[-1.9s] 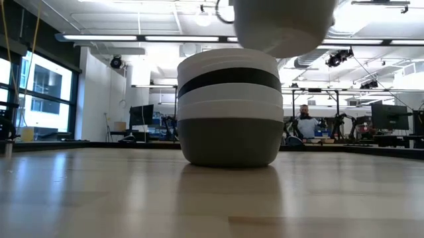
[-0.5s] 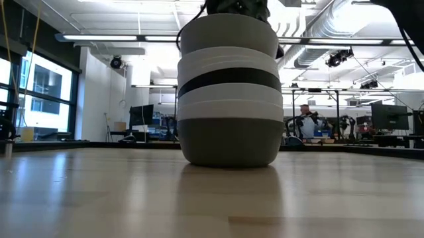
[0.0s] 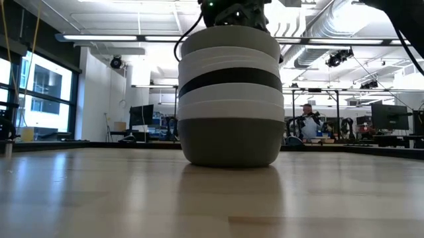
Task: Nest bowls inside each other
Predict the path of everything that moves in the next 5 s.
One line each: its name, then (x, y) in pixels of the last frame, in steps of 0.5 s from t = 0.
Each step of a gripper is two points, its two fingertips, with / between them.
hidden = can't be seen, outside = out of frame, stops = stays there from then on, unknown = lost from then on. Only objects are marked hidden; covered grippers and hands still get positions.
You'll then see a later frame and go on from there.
robot's left gripper: outside outside outside outside outside outside outside outside outside outside (111, 28)/(108, 23)
robot's right gripper: (258, 77)/(258, 77) (256, 84)/(256, 84) (256, 87)/(256, 87) (249, 81)/(253, 84) (235, 15)/(236, 25) outside outside outside outside outside outside

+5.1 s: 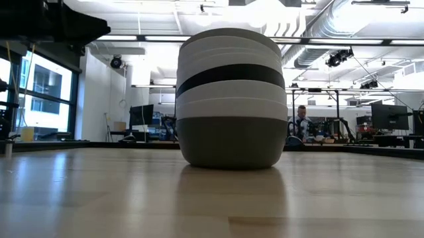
robot's left gripper: (111, 29)/(108, 25) (114, 47)/(110, 42) (114, 48)/(110, 43) (114, 50)/(111, 45) (114, 53)/(111, 48) (114, 53)/(111, 48) (115, 53)/(112, 48) (115, 54)/(112, 50) (115, 57)/(112, 52) stops
robot's right gripper: outside outside outside outside outside outside outside outside outside (340, 26)/(334, 32) (345, 37)/(337, 43)

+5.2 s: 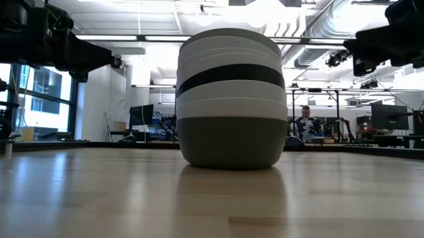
robot's left gripper: (114, 59)/(111, 55) (114, 59)/(111, 54) (114, 59)/(111, 55) (114, 59)/(111, 55) (112, 57)/(108, 52) (114, 58)/(110, 55) (112, 57)/(107, 54) (113, 59)/(109, 55) (109, 52)/(103, 48) (114, 58)/(110, 54) (113, 62)/(108, 59)
robot's right gripper: (355, 38)/(344, 44) (359, 52)/(350, 57) (334, 66)/(331, 68) (330, 61)/(326, 62) (342, 56)/(337, 59) (333, 66)/(329, 68) (332, 73)/(329, 75) (333, 72)/(329, 74) (348, 60)/(342, 62) (344, 62)/(339, 65) (344, 63)/(338, 65)

